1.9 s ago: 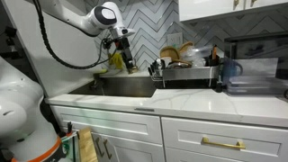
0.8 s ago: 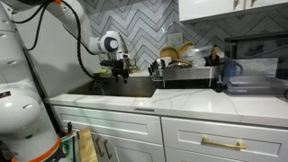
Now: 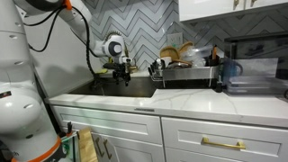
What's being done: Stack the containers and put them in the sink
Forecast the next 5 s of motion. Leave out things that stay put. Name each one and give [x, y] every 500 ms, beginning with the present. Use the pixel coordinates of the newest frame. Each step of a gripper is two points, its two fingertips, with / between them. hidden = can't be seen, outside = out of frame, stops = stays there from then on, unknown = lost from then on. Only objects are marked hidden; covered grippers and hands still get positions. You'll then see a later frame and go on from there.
gripper: [127, 86]/[118, 85] [128, 90]/[118, 89] [130, 94]/[119, 94] [130, 94]/[119, 93] [130, 96]/[120, 96] [131, 100]/[121, 100] [128, 105]/[121, 105] [125, 105]/[124, 106] [126, 98]/[126, 98] [125, 87]/[124, 87] [126, 88]/[125, 89]

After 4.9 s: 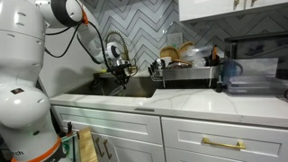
small clear container with green label: [118, 93] [117, 83] [117, 78] [120, 80] [127, 82] [134, 86] [143, 90] [159, 92] [164, 92] [168, 92] [168, 92]
gripper: [126, 89]/[125, 89] [126, 78]/[125, 78] [125, 73]/[125, 73] [127, 74]/[126, 75] [136, 79]/[136, 79] [138, 86]/[138, 86] [148, 89]/[148, 88] [162, 93]/[162, 93] [167, 97]/[167, 96] [170, 94]/[171, 90] [174, 66]/[175, 61]

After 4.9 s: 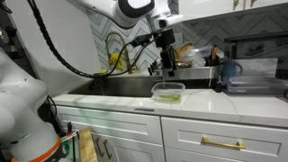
large clear plastic container: [197, 54] [197, 54] [197, 54] [197, 54] [197, 54] [197, 53] [198, 45] [203, 43] [207, 57] [211, 78] [215, 89]
gripper: [173, 77]/[174, 71] [174, 63]/[175, 58] [183, 46]/[181, 43] [195, 46]/[190, 44] [196, 53]/[191, 51] [197, 55]/[195, 54] [196, 45]/[196, 45] [197, 38]/[197, 38] [200, 63]/[200, 63] [204, 87]/[204, 86] [206, 98]/[207, 97]

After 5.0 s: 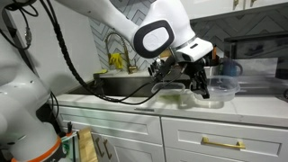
small clear container with green label: [168, 92] [168, 92] [168, 92] [168, 92] [168, 92] [167, 92] [171, 80] [185, 64] [202, 68] [204, 72] [205, 77]
large clear plastic container: [215, 89] [210, 93] [208, 95] stops
gripper: [206, 98]/[207, 97] [207, 97]/[208, 90] [195, 95]/[198, 84] [172, 92]/[175, 84] [166, 101]/[168, 95] [166, 100]/[166, 98] [167, 80]/[167, 79] [185, 68]/[186, 67] [203, 75]/[203, 74] [203, 76]/[203, 76] [202, 85]/[202, 84]

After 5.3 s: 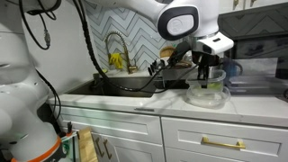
small clear container with green label: [206, 81] [209, 92] [209, 92] [210, 93] [208, 91] [199, 86] [176, 78] [159, 71] [150, 73] [125, 70] [121, 68]
large clear plastic container: [207, 95] [208, 96] [208, 96] [208, 96] [207, 94] [198, 88] [175, 79] [158, 73] [149, 74] [125, 71] [121, 69]
gripper: [204, 88]/[204, 88] [205, 94]/[206, 89] [205, 100]/[207, 89] [205, 105]/[207, 94] [204, 104]/[205, 100] [204, 96]/[204, 95] [182, 82]/[182, 81] [168, 75]/[167, 75] [160, 76]/[159, 76] [141, 72]/[140, 71] [132, 66]/[131, 65]

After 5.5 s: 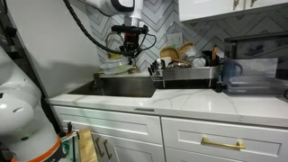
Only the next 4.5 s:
small clear container with green label: [117, 65] [119, 72] [122, 77] [122, 79] [119, 81] [118, 84] [120, 90] hidden hidden hidden
large clear plastic container: [117, 67] [119, 73] [122, 79] [122, 80] [119, 82] [118, 85] [120, 90] hidden hidden hidden
gripper: [131, 65]/[130, 65] [132, 66]/[131, 66] [133, 76]/[132, 76] [133, 78]/[132, 78] [130, 79]/[129, 79] [129, 84]/[128, 84] [131, 89]/[130, 89] [135, 93]/[134, 93] [136, 94]/[135, 94] [139, 94]/[133, 93]

